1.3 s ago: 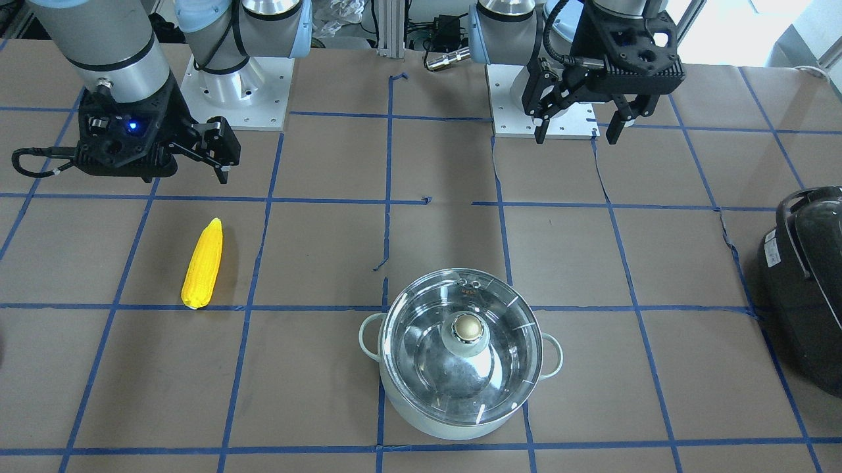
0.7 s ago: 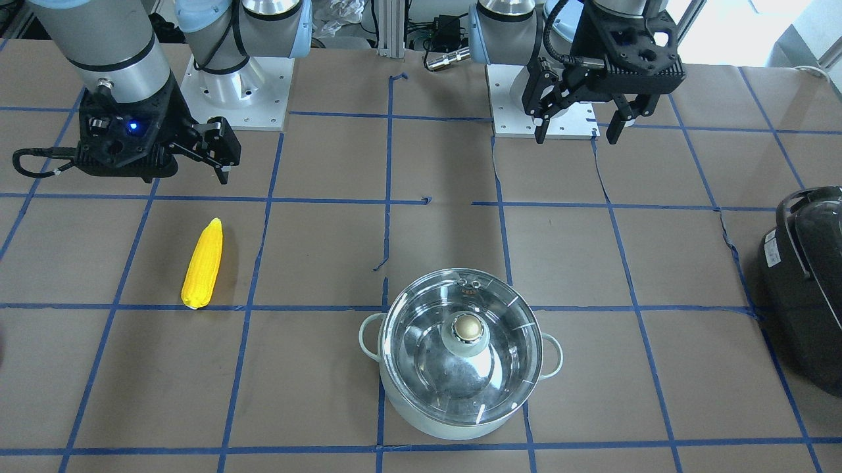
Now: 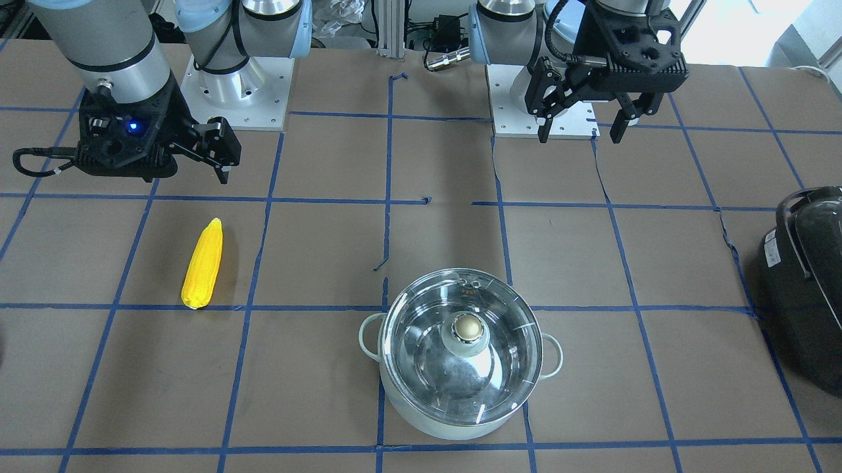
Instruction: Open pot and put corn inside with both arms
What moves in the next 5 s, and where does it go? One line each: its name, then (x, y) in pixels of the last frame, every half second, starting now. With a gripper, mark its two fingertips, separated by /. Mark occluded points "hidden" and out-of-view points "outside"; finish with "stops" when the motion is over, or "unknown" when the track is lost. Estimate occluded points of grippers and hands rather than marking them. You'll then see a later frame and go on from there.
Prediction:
yellow corn cob: (203, 264) (203, 264) (203, 264) (203, 264) (203, 264) (203, 264) (203, 264) (204, 265) (207, 265) (210, 266) (231, 279)
glass pot lid with knob: (462, 343) (462, 343) (462, 343) (462, 343) (462, 343) (462, 343) (462, 343) (481, 344) (518, 345) (555, 346) (587, 340)
robot's left gripper: (610, 141)/(544, 141) (614, 138)/(547, 138) (622, 148)/(555, 149) (626, 203)/(557, 207) (593, 287)/(525, 291) (532, 333)/(467, 336) (505, 336)/(443, 336) (488, 334)/(433, 333) (480, 333)/(447, 332) (530, 333)/(495, 334) (643, 321)/(609, 323)
robot's right gripper: (223, 179)/(154, 177) (224, 179)/(155, 177) (232, 169)/(163, 169) (248, 156)/(182, 159) (233, 172)/(169, 173) (206, 230)/(149, 225) (228, 247)/(178, 242) (234, 256)/(187, 252) (239, 264)/(193, 259) (235, 271)/(195, 267) (219, 281)/(196, 279)

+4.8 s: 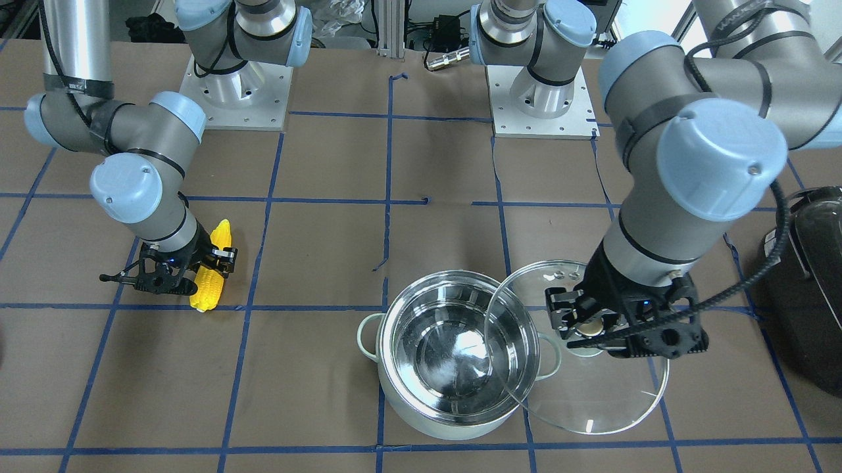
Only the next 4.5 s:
yellow corn cob: (212, 267) (256, 296) (300, 326) (343, 344) (385, 348) (427, 353) (455, 356) stops
glass pot lid with knob: (576, 347) (602, 330) (628, 314) (640, 305) (637, 307) stops
robot's left gripper: (598, 329)/(564, 332) (673, 300)/(642, 301) (677, 297)/(651, 298) (649, 295)/(625, 295) (647, 300)/(624, 300) (682, 297)/(636, 297) (705, 264)/(651, 261) (648, 207)/(585, 208) (595, 165)/(529, 166) (592, 147)/(527, 148)
robot's right gripper: (226, 274)/(203, 272) (212, 296)/(188, 293) (276, 320)/(252, 318) (391, 340)/(369, 339) (440, 342)/(418, 343) (458, 356)/(436, 358) (474, 343)/(418, 348) (423, 295)/(358, 295) (296, 240)/(229, 239) (263, 192)/(197, 192)

